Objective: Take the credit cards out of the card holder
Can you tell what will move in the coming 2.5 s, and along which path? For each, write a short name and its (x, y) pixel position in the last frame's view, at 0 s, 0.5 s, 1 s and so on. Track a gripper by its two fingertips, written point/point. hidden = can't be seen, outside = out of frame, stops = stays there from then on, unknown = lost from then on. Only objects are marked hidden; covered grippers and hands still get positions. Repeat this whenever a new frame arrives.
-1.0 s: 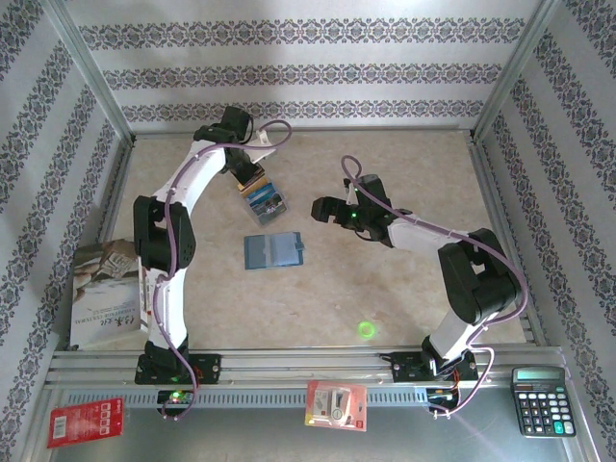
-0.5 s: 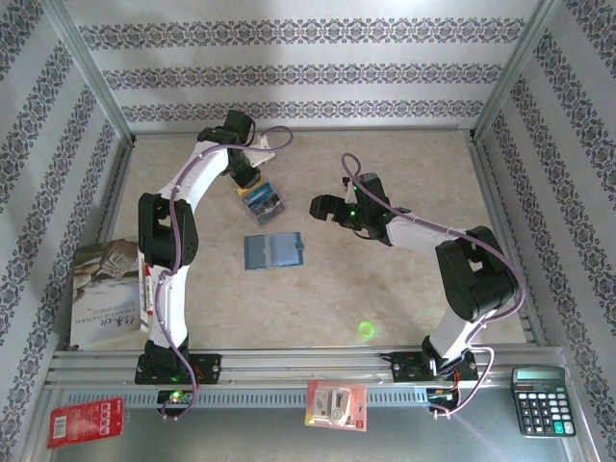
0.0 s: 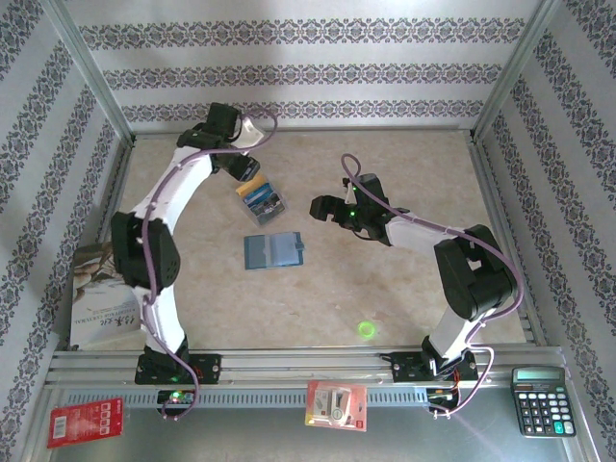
robot's left gripper: (238, 160)/(252, 170) (205, 177)/(238, 181) (158, 213)/(194, 203) (155, 228)/(190, 220) (182, 223)/(215, 223) (184, 209)/(217, 210)
robot's right gripper: (313, 208)/(337, 216) (313, 212)/(340, 218) (364, 177)/(398, 183) (421, 213)/(456, 223) (410, 207)/(443, 212) (401, 207)/(434, 209)

